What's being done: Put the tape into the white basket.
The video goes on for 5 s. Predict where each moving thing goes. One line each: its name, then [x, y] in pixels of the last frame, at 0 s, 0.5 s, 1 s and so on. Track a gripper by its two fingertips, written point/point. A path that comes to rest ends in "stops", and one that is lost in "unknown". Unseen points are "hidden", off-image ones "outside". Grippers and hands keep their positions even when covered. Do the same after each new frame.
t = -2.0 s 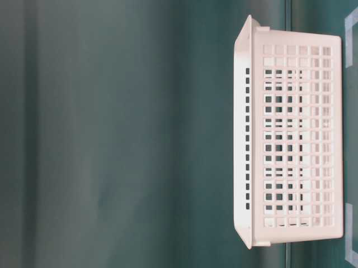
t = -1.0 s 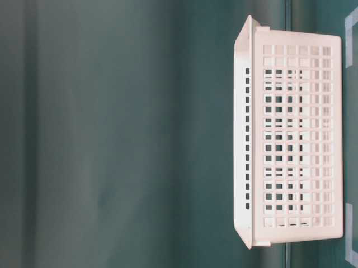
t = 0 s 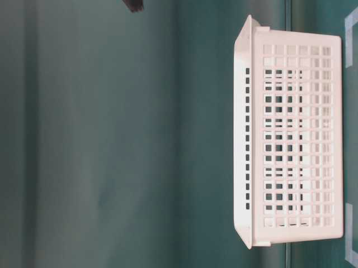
robot's right gripper: outside/[139, 8] [149, 17]/[163, 43] [177, 49]/[184, 70] [204, 88]/[204, 101] [228, 111]/[222, 124] [269, 134]/[252, 143] [317, 156]/[283, 166] outside/[326, 180] outside outside outside

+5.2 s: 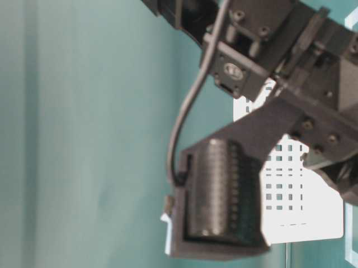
teal tape roll: hidden hidden hidden hidden [356, 207] [299, 191] [232, 172] [229, 150] [225, 128] [243, 109] [305, 103]
robot's right gripper: outside outside outside outside outside [321, 192]/[281, 203] [228, 183]/[216, 178] [208, 145]/[199, 135] [211, 129]/[204, 117] [222, 123]/[214, 110] [218, 124]/[208, 107]

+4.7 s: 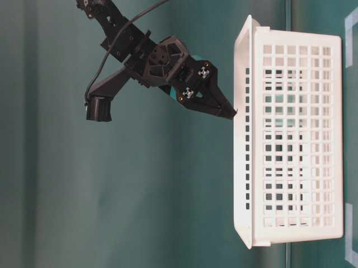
teal tape roll: [278, 107] [321, 100] stops
robot's right gripper: [226, 126]/[214, 108] [213, 123]/[203, 107] [225, 117]/[214, 110] [252, 102]/[236, 108] [258, 75]/[239, 92] outside/[211, 31] outside outside outside outside outside

